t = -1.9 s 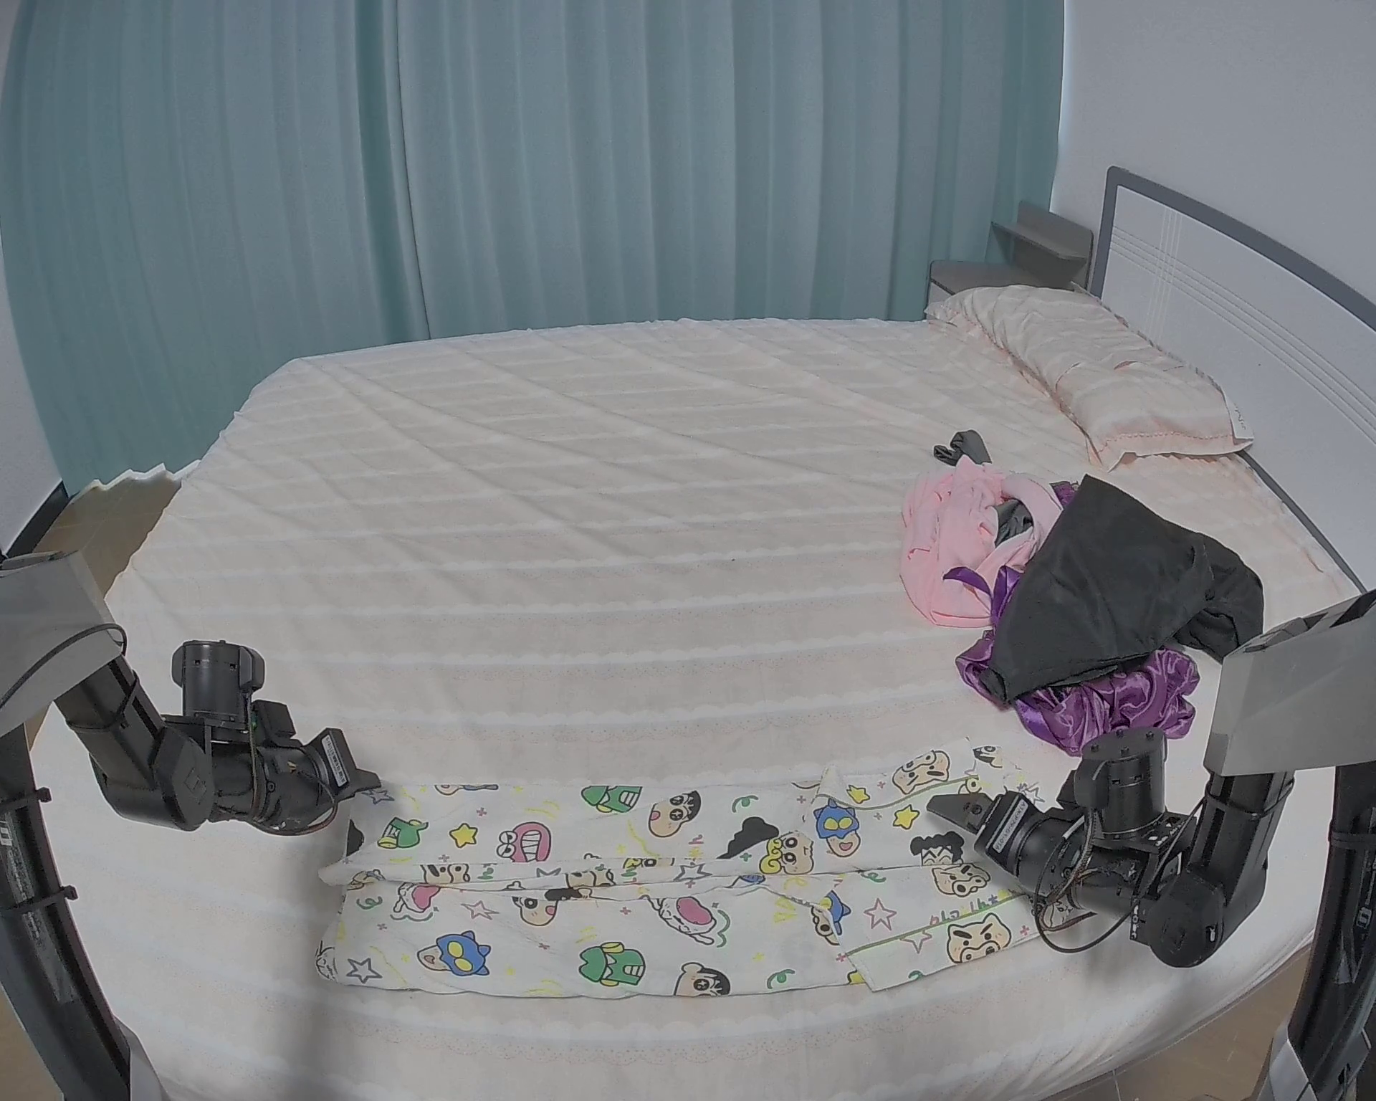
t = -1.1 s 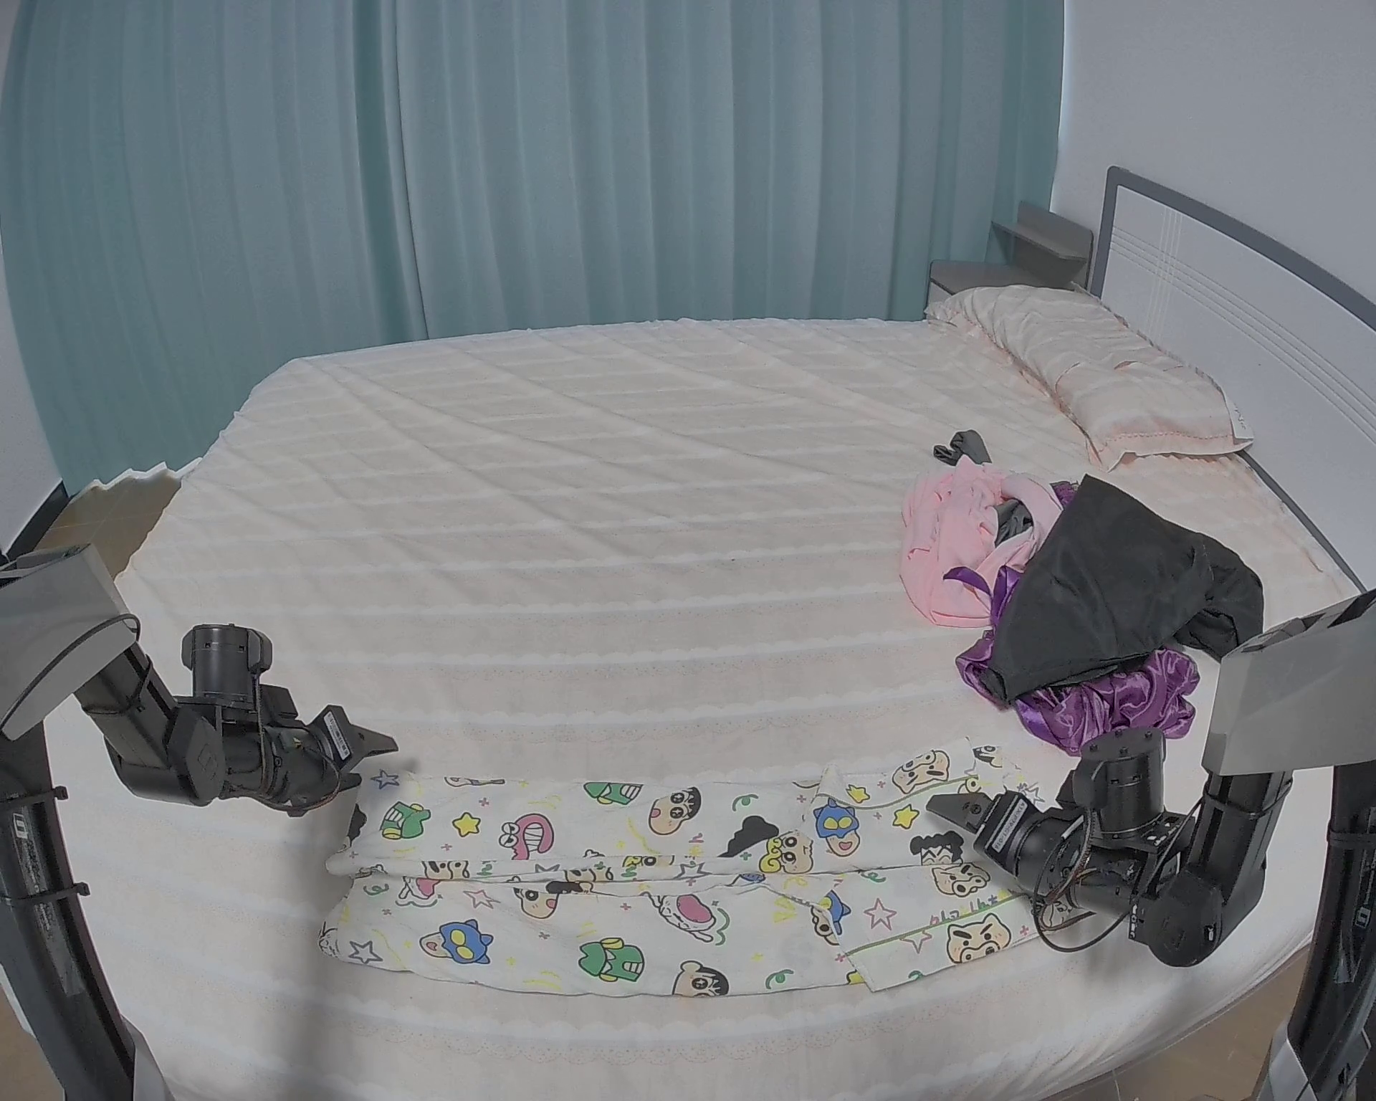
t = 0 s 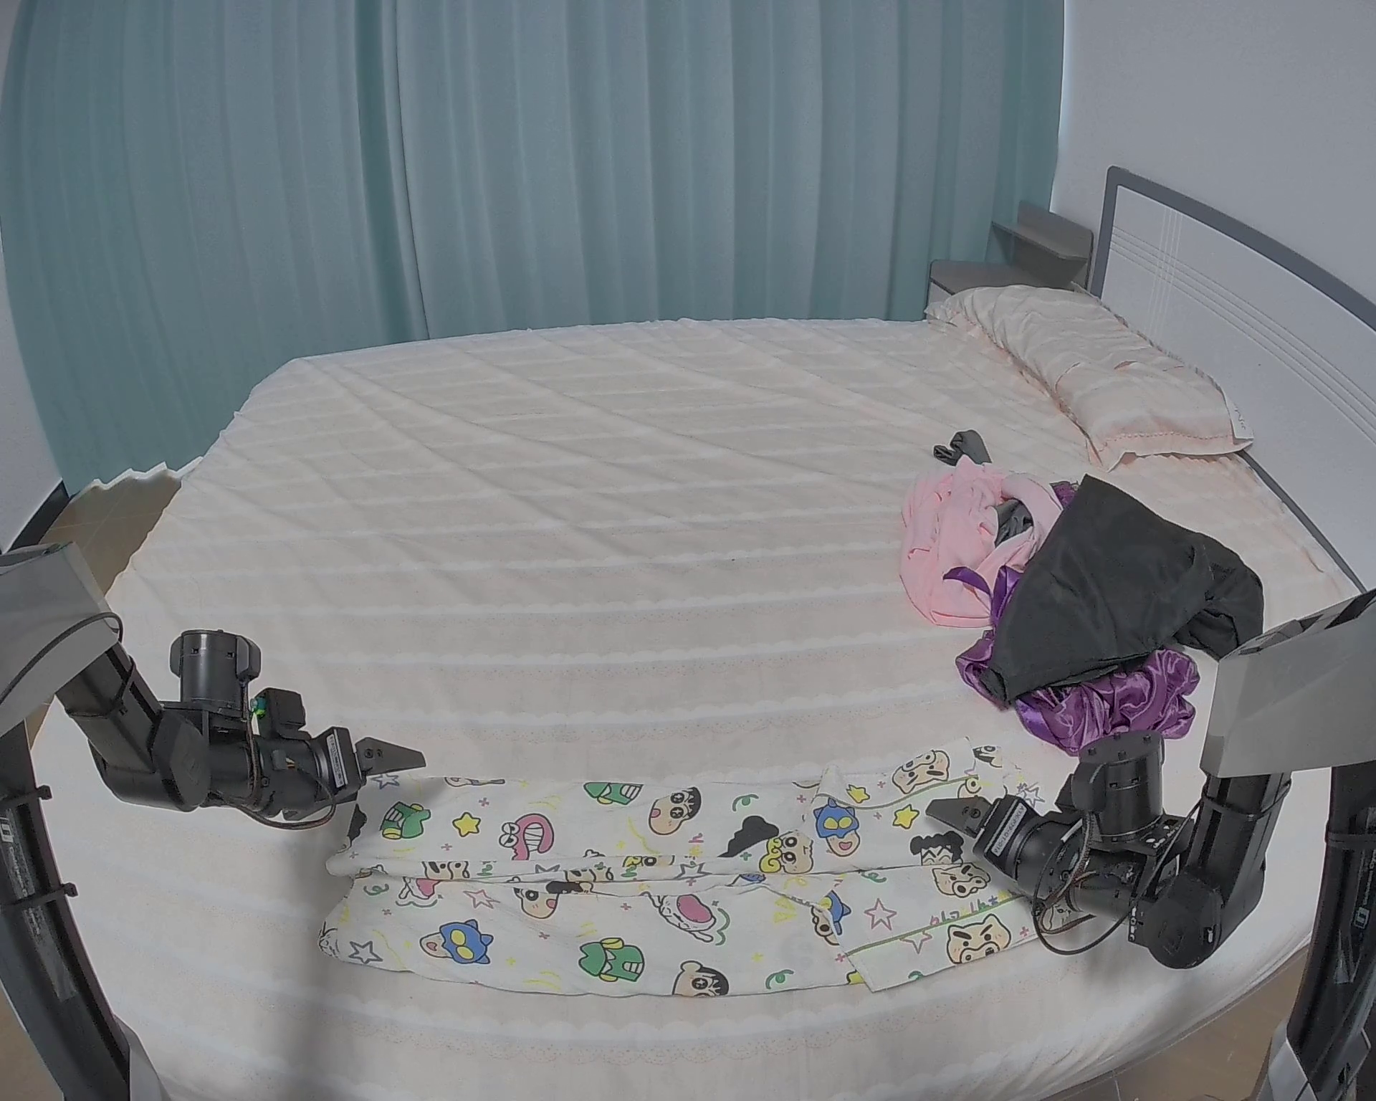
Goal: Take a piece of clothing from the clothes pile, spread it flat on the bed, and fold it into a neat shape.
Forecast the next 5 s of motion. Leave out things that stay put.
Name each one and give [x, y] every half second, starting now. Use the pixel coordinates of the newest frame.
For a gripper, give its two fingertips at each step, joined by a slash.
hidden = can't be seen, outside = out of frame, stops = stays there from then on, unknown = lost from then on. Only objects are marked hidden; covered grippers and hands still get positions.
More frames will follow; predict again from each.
white cartoon-print shirt: [690, 879] [690, 879] [688, 875] [688, 875] [688, 875] [688, 875] [688, 875] [679, 877] [625, 875] [516, 867] [484, 865]
robot's left gripper: [361, 792]/[421, 762] [375, 781]/[378, 780] [373, 763]/[375, 762] [357, 772]/[389, 751] [311, 811]/[369, 777] [344, 862]/[416, 847] [373, 875]/[437, 866] [393, 871]/[398, 870] [309, 831]/[314, 829] [185, 764]/[188, 761] [189, 742]/[193, 740]
robot's right gripper: [934, 807]/[993, 857] [934, 809]/[993, 859] [933, 810]/[993, 860] [933, 812]/[993, 862] [944, 796]/[1003, 847] [965, 774]/[1025, 823] [968, 771]/[1027, 820] [970, 769]/[1029, 819] [977, 761]/[1035, 812] stops

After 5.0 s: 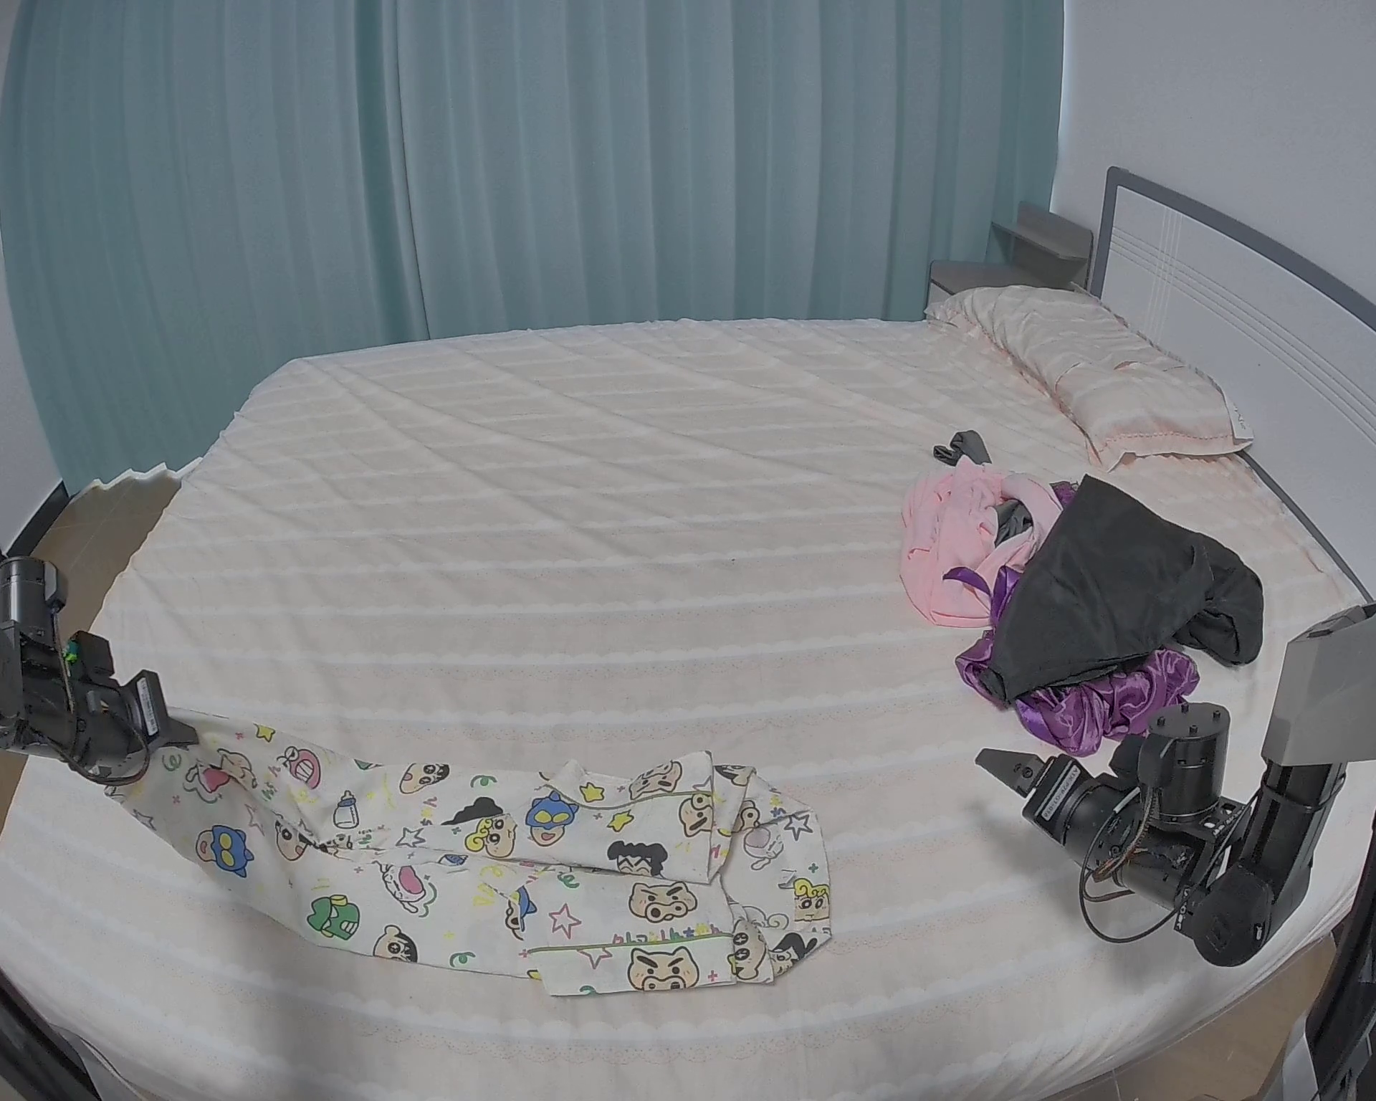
white cartoon-print shirt: [484, 865] [557, 867] [621, 877] [643, 888] [646, 892] [647, 888] [646, 873] [643, 849] [641, 832] [656, 834] [693, 840]
robot's left gripper: [189, 742]/[193, 740] [360, 767]/[367, 765] [651, 845]/[660, 844] [729, 850]/[755, 845] [699, 805]/[833, 769] [498, 881]/[609, 837] [445, 905]/[523, 837] [444, 942]/[518, 875] [449, 970]/[522, 904] [445, 962]/[511, 890] [444, 963]/[505, 888]
robot's right gripper: [984, 756]/[1041, 808] [985, 756]/[1041, 808] [981, 762]/[1039, 813] [978, 767]/[1036, 818] [974, 773]/[1033, 823] [965, 782]/[1025, 830] [945, 800]/[1007, 845] [939, 818]/[1003, 862] [933, 825]/[995, 868] stops

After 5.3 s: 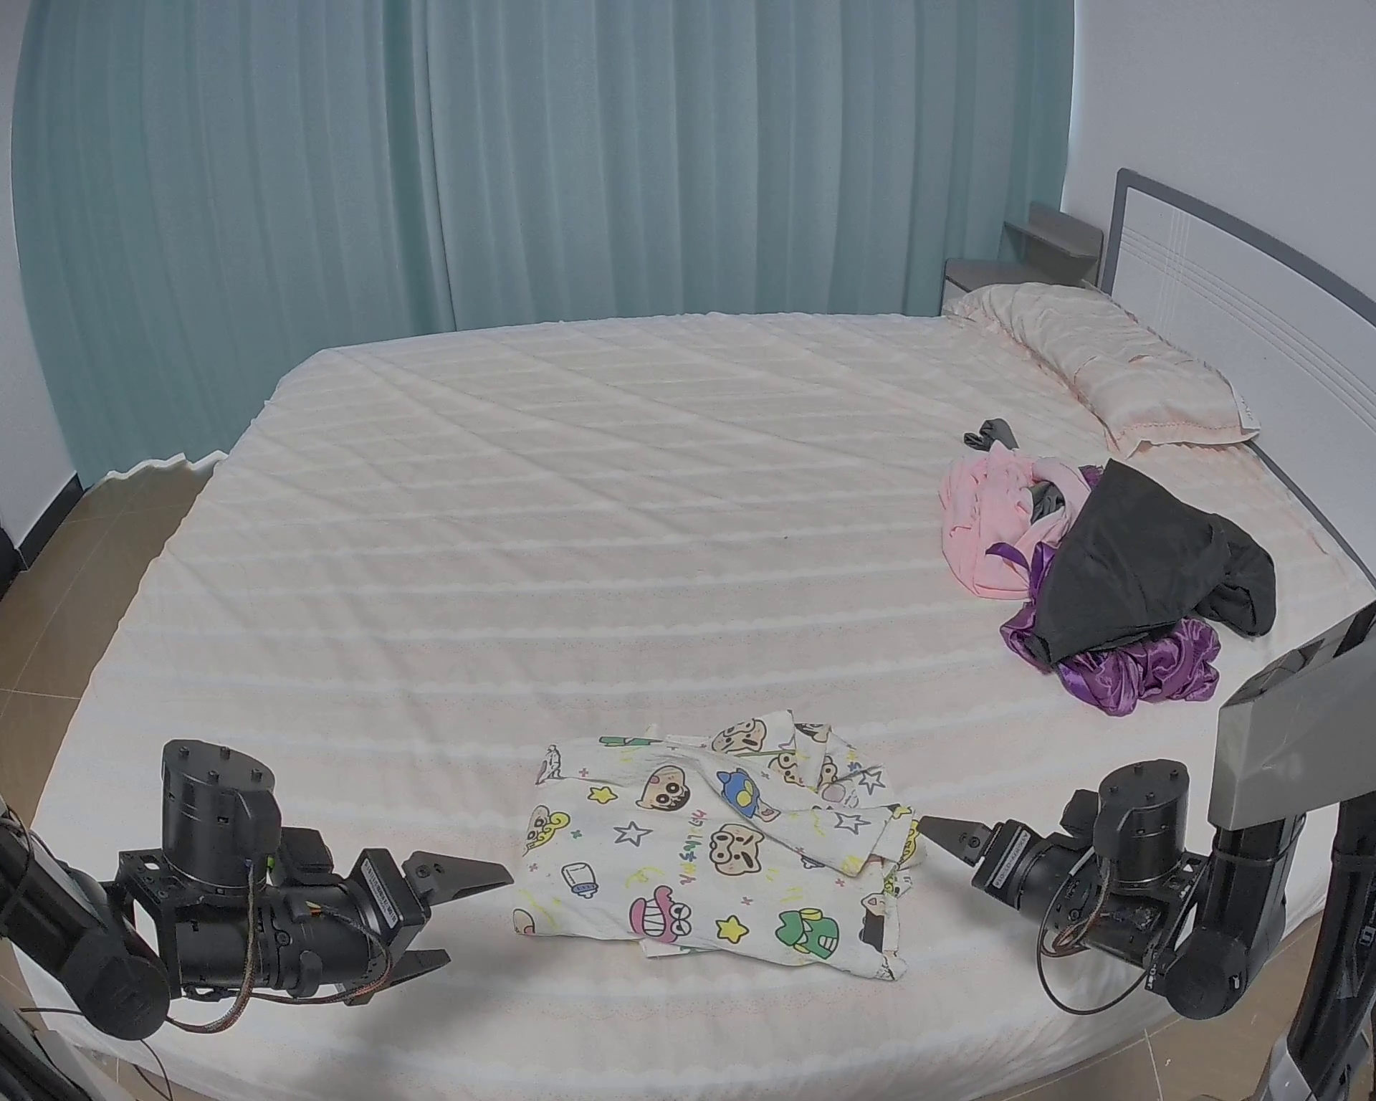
robot's right gripper: [925, 822]/[989, 864] [927, 810]/[990, 853] [928, 809]/[990, 852] [902, 801]/[966, 842] [828, 835]/[903, 866] [746, 853]/[832, 878] [750, 859]/[838, 884] [747, 855]/[838, 880] [735, 858]/[827, 882] [770, 746]/[853, 781] [834, 690]/[905, 733]

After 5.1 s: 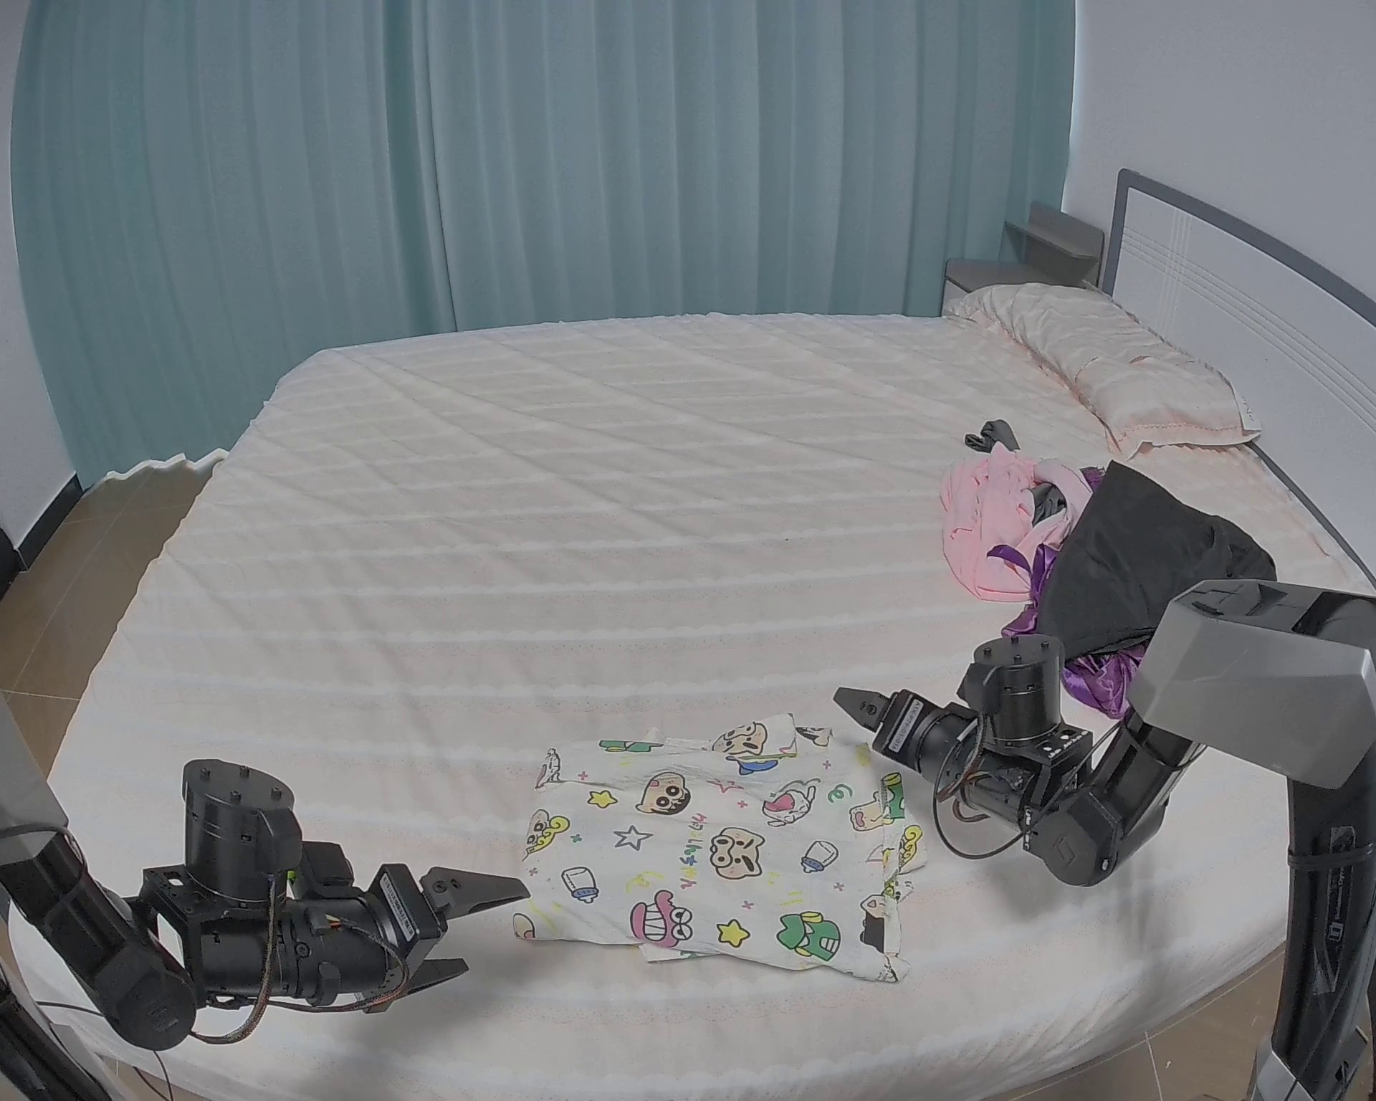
robot's right gripper: [844, 693]/[916, 733] [832, 751]/[909, 757] [829, 763]/[904, 767] [864, 761]/[867, 761] [885, 725]/[889, 725] [883, 702]/[886, 703] [880, 692]/[951, 708] [872, 818]/[945, 843] [847, 882]/[924, 903] [897, 903]/[901, 904] [910, 892]/[933, 898]

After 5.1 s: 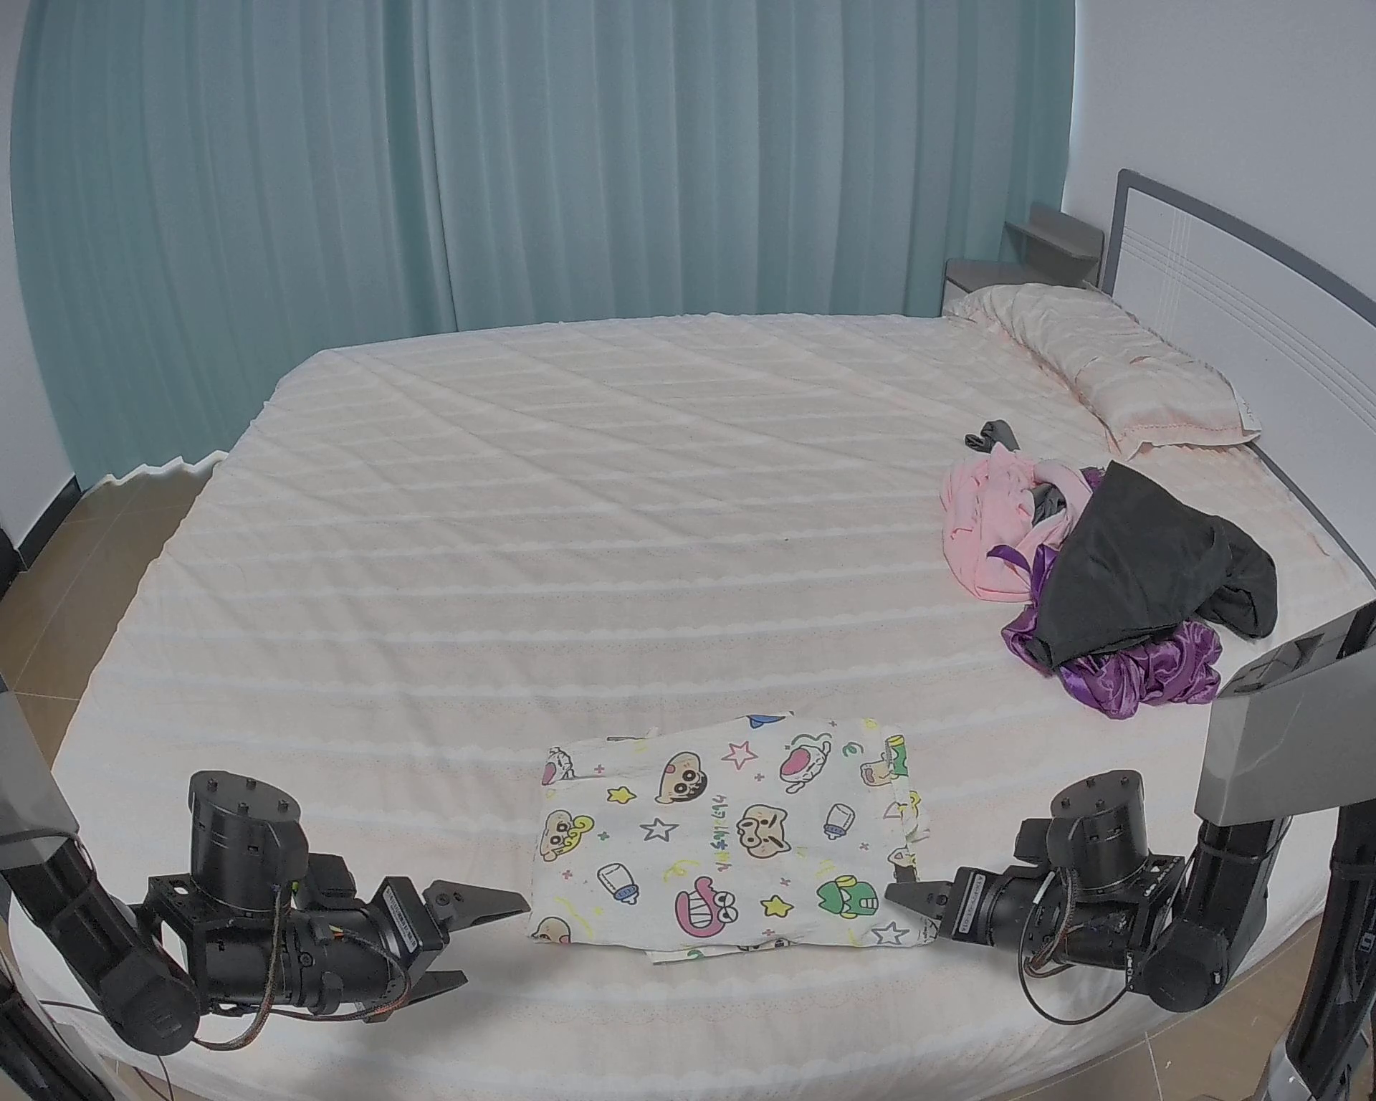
robot's left gripper: [464, 976]/[524, 906] [447, 889]/[500, 807] [515, 775]/[574, 684] [577, 804]/[643, 723] [584, 780]/[648, 702] [557, 749]/[623, 676] [533, 750]/[597, 676] [483, 823]/[548, 742] [480, 883]/[531, 794] stops
robot's right gripper: [894, 888]/[947, 901] [899, 861]/[975, 883] [913, 862]/[986, 886] [919, 877]/[991, 901] [919, 881]/[990, 907] [919, 880]/[990, 907] [920, 882]/[991, 909] [923, 889]/[994, 915] [917, 909]/[989, 932] [865, 911]/[937, 927] [908, 932]/[912, 933]

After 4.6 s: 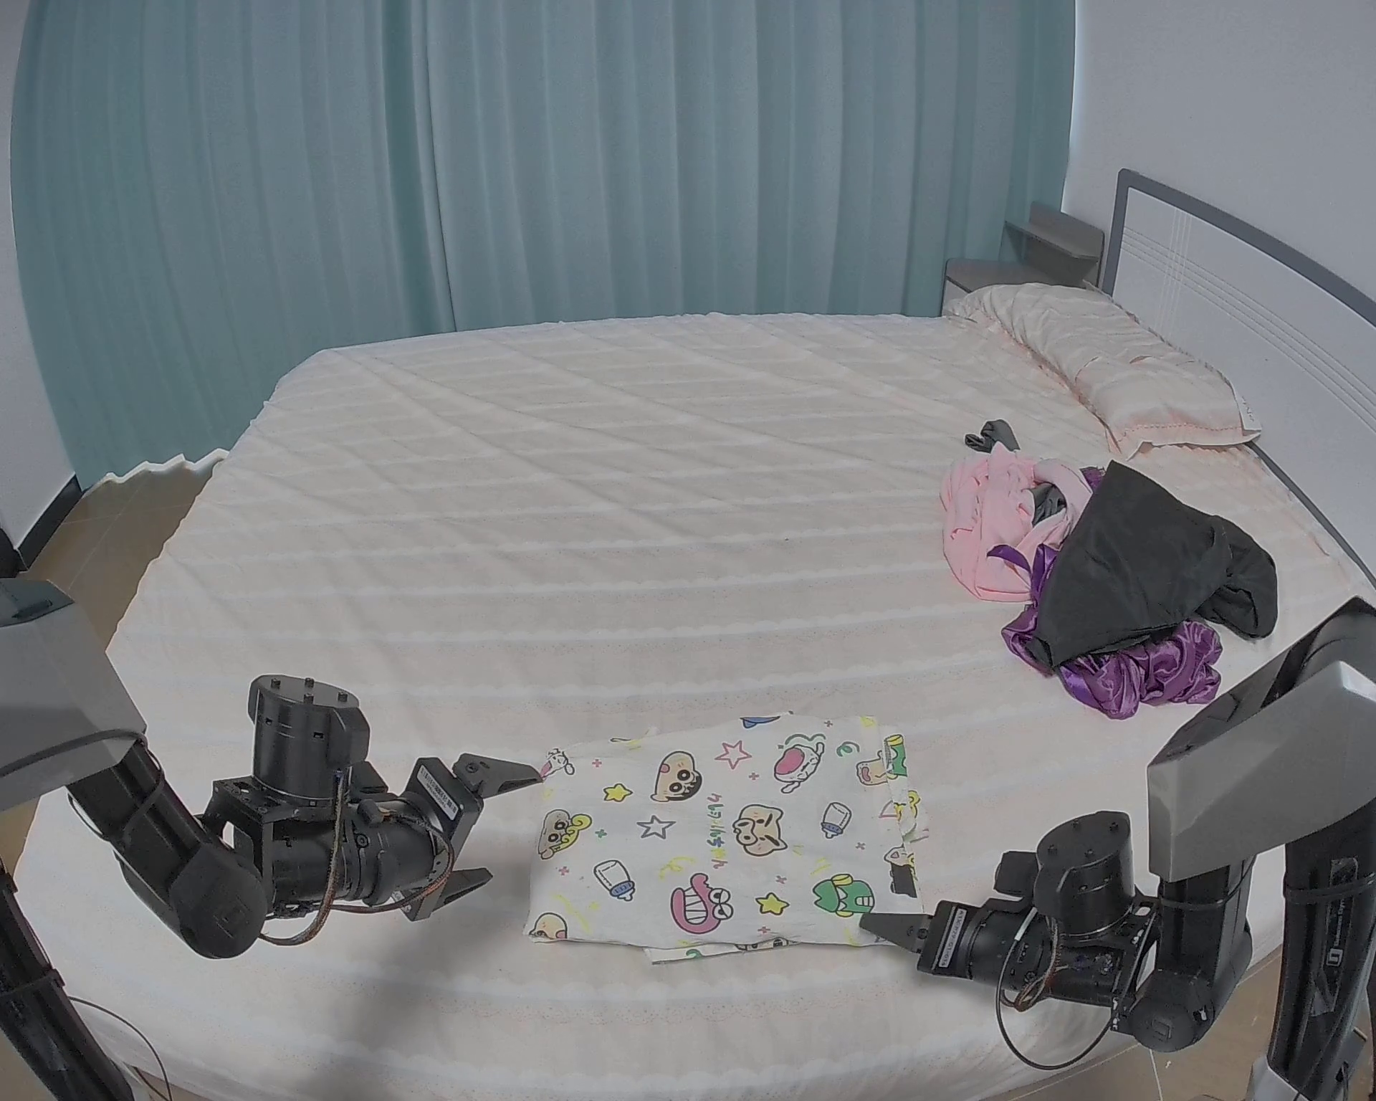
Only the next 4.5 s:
robot's right gripper: [866, 915]/[921, 927] [915, 935]/[919, 936] [921, 934]/[943, 938] [898, 807]/[966, 837] [847, 679]/[916, 722] [823, 704]/[892, 743] [862, 727]/[866, 729] [887, 718]/[889, 719] [895, 713]/[902, 718] [885, 706]/[948, 750]

